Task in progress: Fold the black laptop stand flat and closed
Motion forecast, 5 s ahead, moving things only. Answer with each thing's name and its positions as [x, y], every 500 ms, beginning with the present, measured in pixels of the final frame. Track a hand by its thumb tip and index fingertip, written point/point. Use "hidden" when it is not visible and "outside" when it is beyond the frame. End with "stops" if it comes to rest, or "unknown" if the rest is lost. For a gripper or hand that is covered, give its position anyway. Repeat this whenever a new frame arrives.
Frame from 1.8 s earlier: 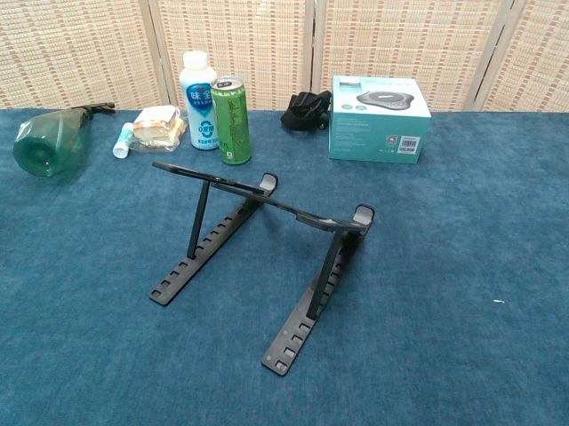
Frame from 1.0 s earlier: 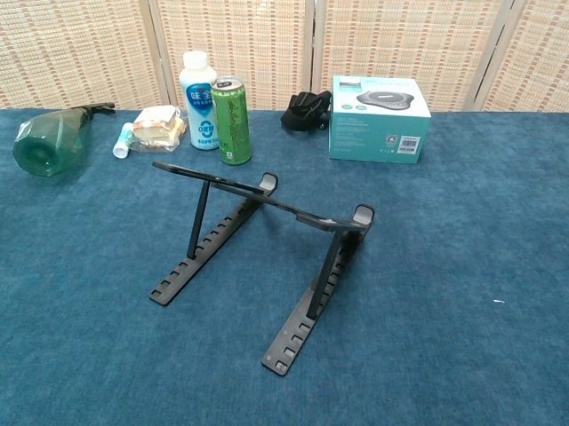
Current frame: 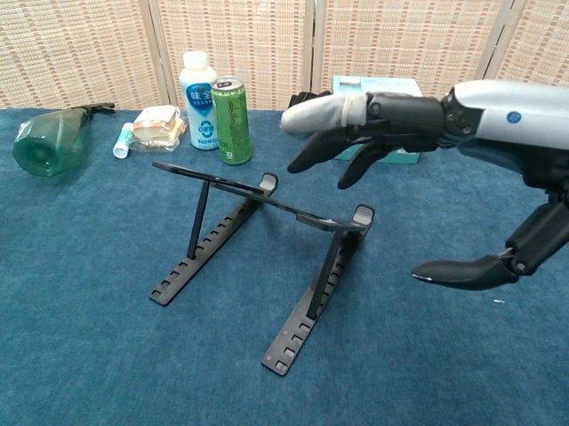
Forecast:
black folding laptop stand: [269, 249] [269, 249] [269, 249] [269, 249] [269, 246] [277, 227] [289, 209] [295, 201] [295, 201] [296, 201] [300, 199]
right robot hand: [414, 272]/[284, 122] [375, 337]/[228, 198] [339, 408]/[179, 283] [311, 421]/[174, 325] [282, 372]/[172, 280] [266, 282]/[188, 185] [296, 212]/[237, 117] [319, 193]/[264, 99] [353, 254]/[284, 164] [362, 266]/[298, 184] [365, 264]/[306, 185]

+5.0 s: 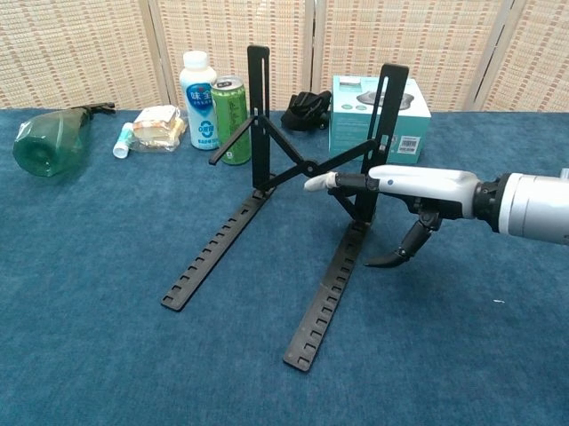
right robot hand: [365, 264]/[306, 185] [364, 257]/[302, 176] [284, 194]/[215, 97] [216, 182]/[161, 97] [211, 217]/[165, 148] [225, 213]/[192, 151] [227, 209]/[196, 149] [227, 159]/[164, 62] [389, 93]/[363, 0] [417, 98]/[385, 6] [424, 121]/[372, 36]

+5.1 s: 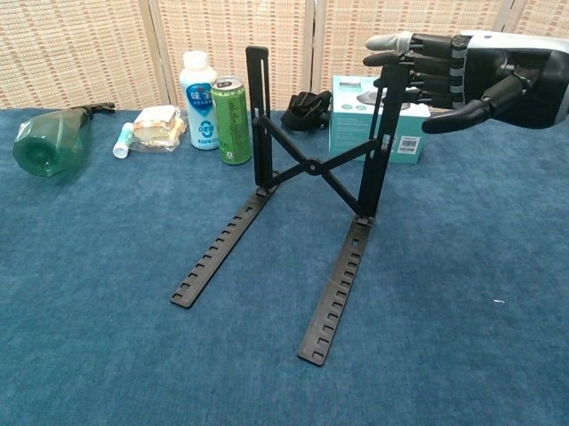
black folding laptop stand: [304, 197] [284, 250] [284, 259] [284, 262] [284, 262] [284, 262] [284, 262] [256, 254] [240, 252] stops
right robot hand: [424, 127]/[367, 43] [500, 169]/[375, 58] [484, 177]/[377, 56] [454, 204]/[353, 86] [415, 227]/[321, 141] [387, 240]/[301, 172] [371, 246]/[289, 186] [339, 232]/[260, 172] [322, 230]/[246, 169] [318, 226]/[242, 160] [319, 231]/[242, 163]
left robot hand: outside outside [40, 171]/[90, 112] [108, 180]/[152, 116] [141, 181]/[180, 118] [129, 182]/[167, 118] [116, 187]/[155, 122] [113, 196]/[151, 130] [123, 216]/[161, 148] [136, 238]/[172, 164] [144, 245]/[180, 170]

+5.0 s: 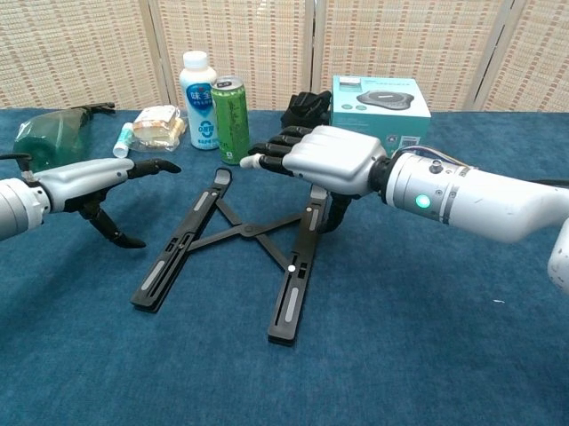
black folding laptop stand: [240, 252] [240, 252] [238, 252] [230, 254] [224, 255] [222, 258] [223, 260] [223, 261] [223, 261] [223, 261] [219, 259]
right robot hand: [319, 231]/[242, 163] [327, 236]/[250, 171] [318, 239]/[240, 175] [305, 237]/[225, 171] [285, 232]/[205, 162] [270, 230]/[189, 157] [275, 234]/[188, 158] [286, 264]/[180, 212] [283, 275]/[176, 240] [273, 280]/[169, 252] [257, 277]/[162, 251]
left robot hand: [144, 245]/[180, 170] [155, 251]/[187, 177] [159, 254]/[191, 179] [159, 257]/[197, 183] [168, 259]/[210, 184] [178, 262]/[222, 187] [138, 236]/[172, 159] [93, 205]/[117, 126] [81, 203]/[103, 124] [76, 203]/[96, 125] [75, 204]/[93, 125]

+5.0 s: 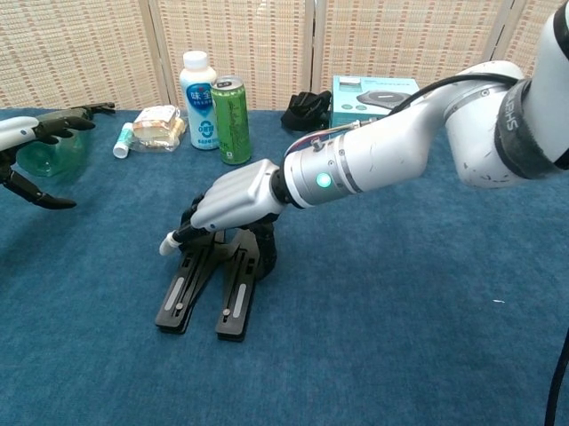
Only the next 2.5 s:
right robot hand: [257, 277]/[162, 251] [244, 267]/[169, 252] [238, 261]/[155, 237] [331, 210]/[254, 151] [460, 176]/[404, 87] [567, 169]/[539, 68]
left robot hand: [75, 204]/[93, 125] [76, 203]/[95, 124] [79, 201]/[100, 122] [50, 189]/[70, 104] [32, 182]/[52, 93] outside

